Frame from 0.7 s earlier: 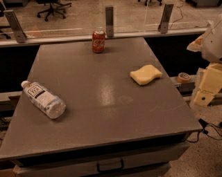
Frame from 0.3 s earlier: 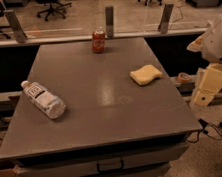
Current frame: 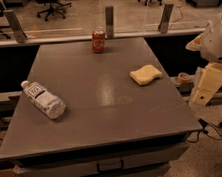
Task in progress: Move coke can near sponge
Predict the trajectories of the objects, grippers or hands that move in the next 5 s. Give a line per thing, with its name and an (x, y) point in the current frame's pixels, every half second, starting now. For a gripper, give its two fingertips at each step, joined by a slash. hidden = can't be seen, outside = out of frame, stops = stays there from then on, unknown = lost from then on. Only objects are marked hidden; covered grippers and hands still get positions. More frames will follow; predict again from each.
red coke can: (99, 41) (99, 41) (99, 41) (99, 41) (99, 41) (99, 41) (99, 41) (99, 41) (99, 41) (101, 41) (111, 42)
robot gripper with yellow fingers: (194, 106)/(187, 47) (165, 91)/(161, 43) (144, 81)/(144, 39) (130, 73)/(132, 34) (114, 63)/(122, 30) (100, 55)/(111, 28) (91, 49)/(102, 29) (88, 43)/(98, 29) (89, 39)/(96, 30) (93, 38)/(96, 33) (102, 39)/(105, 34)

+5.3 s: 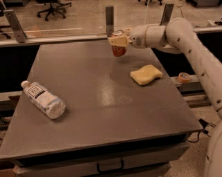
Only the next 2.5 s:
red coke can: (118, 44) (124, 48) (129, 52) (133, 55) stops
robot gripper with yellow fingers: (109, 40)/(113, 35) (116, 45)/(120, 39) (123, 50)/(126, 43) (128, 55)/(133, 45) (132, 59)/(138, 43) (145, 59)/(160, 37)

